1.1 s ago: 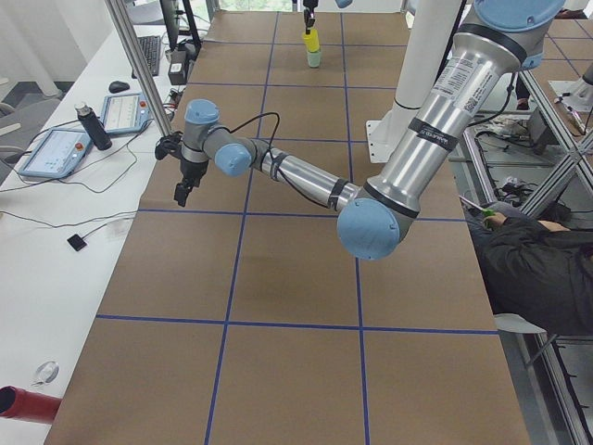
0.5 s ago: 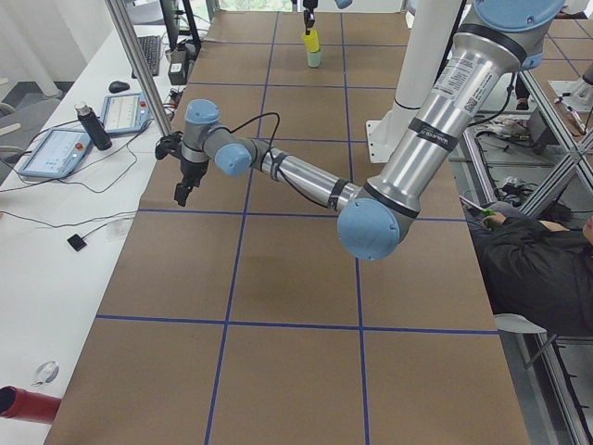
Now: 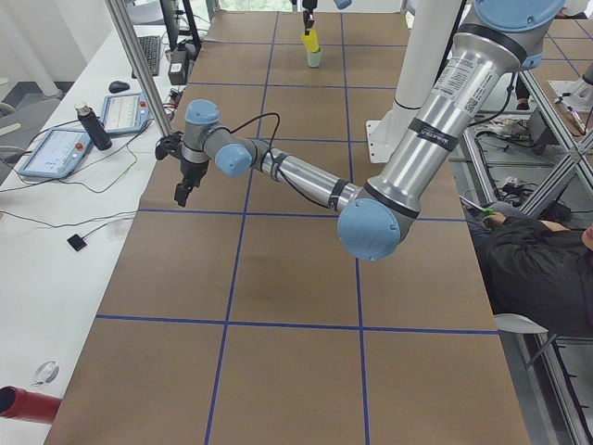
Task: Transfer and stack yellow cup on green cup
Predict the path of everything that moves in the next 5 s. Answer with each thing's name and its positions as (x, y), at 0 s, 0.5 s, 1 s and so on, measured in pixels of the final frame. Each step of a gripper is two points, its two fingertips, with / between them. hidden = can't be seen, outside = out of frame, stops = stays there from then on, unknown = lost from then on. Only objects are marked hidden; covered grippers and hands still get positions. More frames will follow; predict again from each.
yellow cup: (310, 41) (312, 45) (313, 50) (314, 55) stops
robot's left gripper: (182, 205)/(196, 187) (182, 205)/(196, 188) (180, 207)/(194, 190) (164, 231)/(185, 214) (167, 283)/(191, 262) (204, 335)/(222, 305) (225, 362)/(242, 330) (229, 334)/(245, 303) (243, 317)/(256, 285) (246, 320)/(258, 287) (246, 324)/(258, 291)
robot's right gripper: (306, 36)/(306, 36) (307, 37)/(304, 33) (308, 36)/(303, 29) (305, 33)/(302, 26) (305, 28)/(303, 22) (302, 23)/(301, 17) (297, 17)/(298, 11) (294, 10)/(296, 3) (297, 9)/(299, 2) (302, 9)/(303, 2) (304, 9)/(305, 3)

